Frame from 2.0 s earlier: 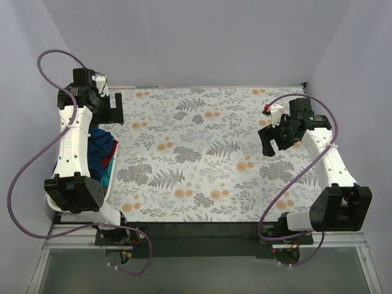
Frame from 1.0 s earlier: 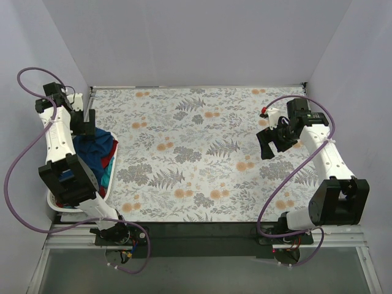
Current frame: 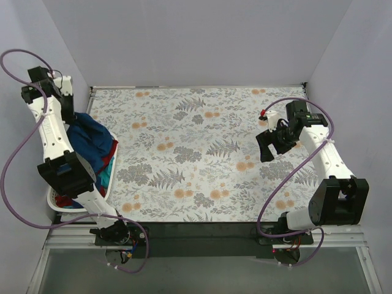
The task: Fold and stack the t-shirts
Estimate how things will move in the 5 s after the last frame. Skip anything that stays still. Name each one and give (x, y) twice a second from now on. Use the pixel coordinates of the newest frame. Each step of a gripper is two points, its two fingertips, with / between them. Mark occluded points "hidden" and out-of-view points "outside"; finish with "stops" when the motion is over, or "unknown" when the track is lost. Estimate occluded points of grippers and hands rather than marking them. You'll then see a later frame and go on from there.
dark blue t-shirt: (88, 151) (98, 117) (131, 55) (157, 73) (174, 106) (190, 139) (194, 147) (196, 147) (201, 143) (203, 139) (200, 152)
robot's left gripper: (73, 124)/(75, 124) (83, 65)/(85, 66) outside (163, 31)/(164, 32) (164, 95)/(177, 104) (159, 154)/(172, 158) (162, 161)/(174, 160) (175, 157)/(176, 157) (155, 144)/(156, 144) (144, 109)/(145, 109) (133, 165)/(144, 179)
robot's right gripper: (262, 160)/(276, 151) (262, 157)/(276, 148) (262, 153)/(277, 144) (261, 150)/(277, 141) (259, 150)/(273, 142) (241, 156)/(252, 149) (217, 155)/(227, 150) (219, 158)/(219, 158) (261, 143)/(261, 143) (270, 111)/(270, 111) (267, 187)/(271, 173)

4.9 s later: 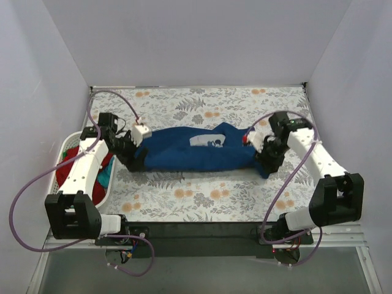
robot's left gripper: (135, 157)/(144, 168) (139, 151)/(150, 160) (141, 147)/(155, 151) (140, 146)/(153, 149) (138, 147)/(152, 150) (134, 149)/(149, 151) (136, 155)/(146, 156) (138, 157)/(146, 158) (141, 156)/(148, 157) (144, 158)/(149, 159) (145, 155)/(146, 155)
robot's right gripper: (266, 174)/(269, 167) (262, 144)/(270, 138) (258, 132)/(264, 131) (253, 133)/(260, 131) (251, 131)/(251, 131) (259, 126)/(259, 126) (261, 123)/(261, 123) (261, 125)/(261, 125) (261, 125)/(261, 125) (261, 126)/(261, 126) (267, 123)/(267, 123)

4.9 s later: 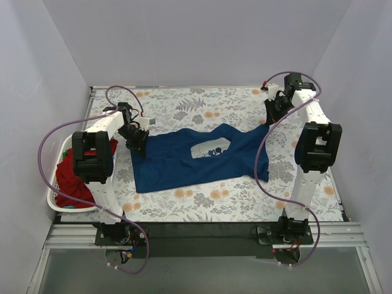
dark blue t-shirt: (202, 158) (210, 136) (220, 109) (227, 102) (228, 133) (223, 156) (214, 157) (211, 149) stops
robot's left gripper: (145, 157)/(146, 157) (145, 115)/(146, 115) (139, 73)/(140, 74) (108, 69)/(110, 70) (99, 57)/(101, 58) (144, 113)/(145, 114) (150, 113)/(151, 113) (140, 107)/(151, 109) (145, 137)/(154, 138) (144, 162)/(152, 163) (141, 156)/(147, 157)
robot's right gripper: (267, 125)/(267, 125) (276, 91)/(276, 91) (309, 51)/(309, 51) (374, 48)/(374, 48) outside (287, 79)/(287, 79) (260, 81)/(260, 81) (254, 88)/(263, 77) (260, 116)/(265, 112) (262, 153)/(265, 150) (275, 146)/(279, 143)

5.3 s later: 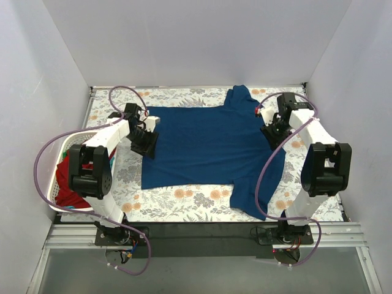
robot's left gripper: (146, 156)/(154, 158) (145, 175)/(153, 178) (145, 170)/(152, 173) (149, 167)/(157, 169) (152, 150)/(160, 152) (150, 149)/(159, 152) (148, 164)/(157, 167) (148, 164)/(157, 168) (148, 168)/(155, 172) (150, 164)/(153, 170) (148, 176)/(151, 181)
robot's right gripper: (272, 150)/(277, 146) (275, 171)/(278, 168) (273, 164)/(277, 161) (270, 155)/(274, 153) (269, 133)/(276, 129) (275, 139)/(280, 134) (268, 183)/(272, 178) (269, 188)/(274, 181) (274, 183)/(274, 183) stops

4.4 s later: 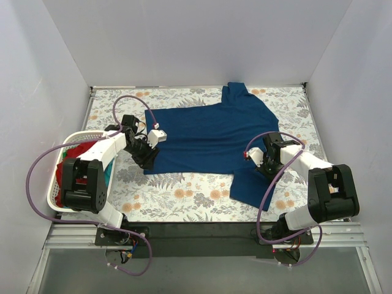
dark blue t-shirt: (217, 143) (217, 143) (217, 143) (217, 143) (217, 143) (217, 144) (216, 145) (215, 146) (214, 143) (214, 138) (214, 135)
robot's left gripper: (149, 164)/(153, 169) (149, 174)/(151, 180) (147, 178)/(149, 182) (149, 166)/(151, 172) (149, 171)/(151, 176) (149, 174)/(150, 179) (149, 177)/(149, 178) (146, 185)/(146, 186) (145, 175)/(145, 176) (147, 163)/(147, 164) (146, 153)/(147, 154)
robot's right gripper: (272, 184)/(272, 184) (271, 183)/(271, 183) (271, 184)/(271, 184) (270, 182)/(270, 182) (270, 181)/(270, 181) (270, 185)/(270, 185) (270, 186)/(270, 186) (271, 180)/(271, 180) (271, 165)/(271, 165) (273, 152)/(273, 152) (270, 143)/(270, 143)

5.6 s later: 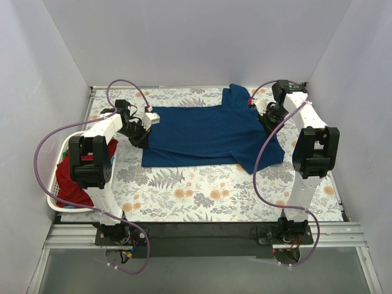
robot's left gripper: (148, 147)/(148, 148) (147, 146)/(148, 146) (147, 147)/(148, 147) (147, 146)/(149, 147) (144, 142)/(151, 147) (145, 159)/(153, 160) (145, 155)/(154, 156) (145, 159)/(150, 159) (143, 164)/(144, 165) (157, 142)/(164, 146) (227, 159)/(229, 169)
robot's right gripper: (268, 139)/(268, 139) (267, 137)/(267, 137) (268, 136)/(268, 136) (268, 136)/(269, 136) (281, 142)/(287, 139) (278, 151)/(283, 149) (278, 159)/(282, 158) (280, 160)/(280, 160) (283, 168)/(283, 168) (280, 162)/(286, 160) (276, 159)/(281, 159)

